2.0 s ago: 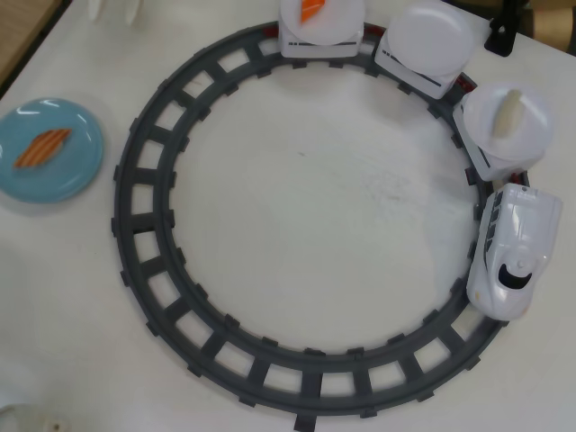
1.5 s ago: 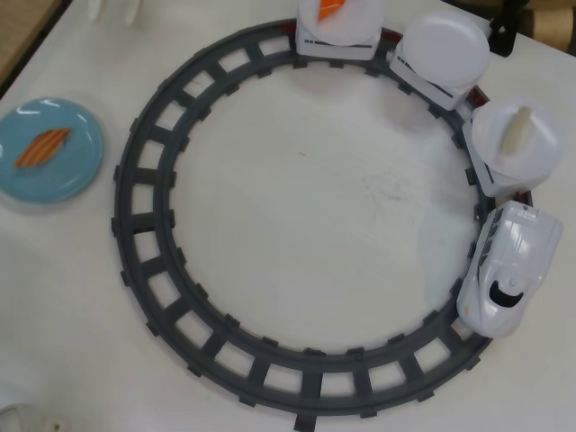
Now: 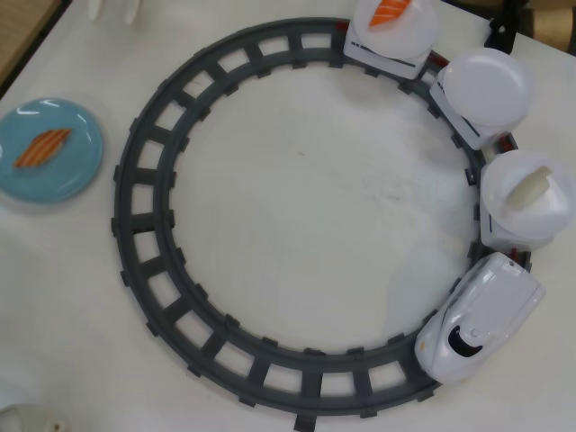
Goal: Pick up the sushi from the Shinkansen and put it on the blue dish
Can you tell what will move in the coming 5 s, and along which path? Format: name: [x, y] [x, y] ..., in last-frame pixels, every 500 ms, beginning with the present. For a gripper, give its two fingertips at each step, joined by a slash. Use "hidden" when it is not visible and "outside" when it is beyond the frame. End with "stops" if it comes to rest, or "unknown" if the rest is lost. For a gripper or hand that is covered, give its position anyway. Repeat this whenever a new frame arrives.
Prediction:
white sushi piece: [528, 188] [527, 208] [527, 227] [522, 244] [518, 261] [509, 278] [498, 294] [487, 310] [473, 323] [458, 336] [441, 346]
orange salmon sushi: [391, 10] [409, 13] [427, 20] [443, 30] [459, 39] [473, 52] [487, 65] [500, 79] [511, 95] [520, 112] [528, 130]
white toy Shinkansen engine: [479, 318] [465, 332] [449, 344] [432, 354] [415, 363] [396, 370] [376, 376] [355, 381] [332, 382] [310, 382] [289, 377]
train car with white plate: [527, 199] [527, 217] [525, 236] [519, 253] [514, 270] [505, 287] [494, 303] [482, 319] [468, 333] [453, 345] [437, 354]
train car with white plate: [484, 95] [495, 109] [505, 125] [511, 141] [517, 158] [521, 175] [524, 191] [526, 209] [525, 227] [522, 245] [515, 263]
train car with white plate: [393, 31] [409, 38] [425, 46] [439, 57] [453, 67] [466, 79] [479, 90] [490, 103] [500, 119] [508, 135] [515, 151]
white robot gripper: outside outside outside outside [117, 144]/[121, 214] [191, 209]/[188, 276] [284, 291]/[272, 353] [332, 350]/[317, 405] [313, 374]/[305, 421] [316, 386]/[311, 428] [352, 380]/[346, 422]

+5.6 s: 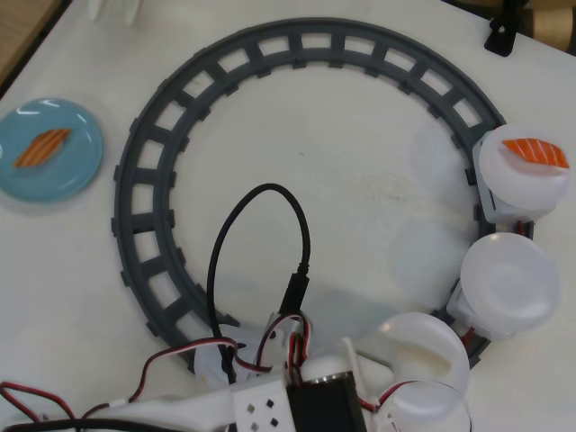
white sushi piece: [420, 359] [399, 365] [383, 369] hidden hidden hidden hidden hidden hidden hidden hidden
orange salmon sushi: [536, 152] [541, 172] [543, 191] [543, 211] [541, 233] [536, 254] [528, 272] [520, 290] [510, 307] [497, 324] [483, 340]
white toy Shinkansen engine: [263, 372] [242, 362] [222, 351] [202, 338] [185, 325] [171, 310] [164, 294] [156, 277] [150, 260] [146, 243] [142, 226]
train car with white plate: [417, 365] [396, 372] [374, 378] [351, 381] [327, 382] [305, 379] [285, 373] [265, 367] [245, 358] [227, 348] [208, 337]
train car with white plate: [508, 283] [497, 300] [485, 316] [471, 329] [456, 343] [437, 354] [419, 362] [401, 370] [381, 375] [359, 378] [337, 380]
train car with white plate: [522, 171] [525, 188] [527, 206] [527, 224] [523, 244] [517, 263] [508, 280] [499, 296] [489, 312] [475, 325] [461, 339]
white robot gripper: [395, 372]/[389, 416] [404, 368]/[396, 409] [397, 365]/[391, 400] [375, 362]/[375, 389] [351, 359]/[355, 378] [329, 337]/[336, 354] [265, 287]/[275, 302] [201, 238]/[214, 250] [139, 201]/[153, 212] [82, 181]/[93, 194] [25, 161]/[34, 177]

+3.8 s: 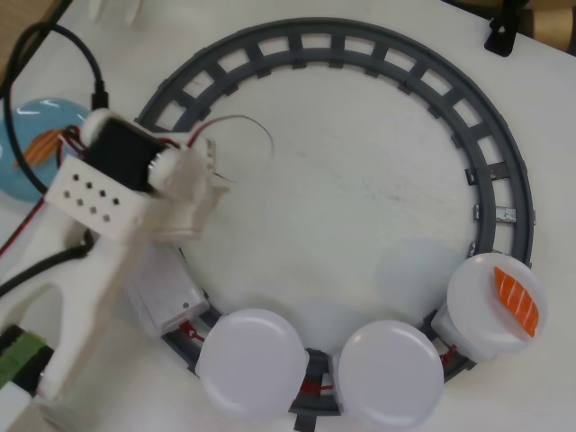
orange salmon sushi: [516, 301] [502, 317] [489, 334] [472, 351] [451, 363] [430, 374] [409, 383] [385, 389] [360, 393] [335, 393] [316, 392]
white toy Shinkansen engine: [151, 267] [147, 250] [144, 233] [140, 213] [139, 194] [138, 175] [140, 157] [145, 142] [151, 127] [160, 113] [167, 103]
train car with white plate: [253, 363] [234, 352] [216, 341] [197, 328] [181, 312] [167, 296] [156, 279] [148, 261] [140, 242] [136, 224] [132, 209]
train car with white plate: [390, 374] [368, 377] [345, 379] [321, 380] [298, 376] [276, 371] [255, 363] [235, 354] [216, 344] [200, 330] [187, 319]
train car with white plate: [494, 306] [480, 320] [466, 334] [449, 347] [431, 358] [412, 366] [392, 373] [370, 377] [347, 381] [324, 379] [306, 378]
white robot gripper: [162, 209]/[177, 219] [105, 189]/[117, 201] [48, 169]/[58, 184] [15, 154]/[24, 170] [31, 162]/[40, 179] [43, 165]/[52, 182] [50, 160]/[60, 176] [45, 151]/[56, 168] [36, 142]/[49, 159] outside outside

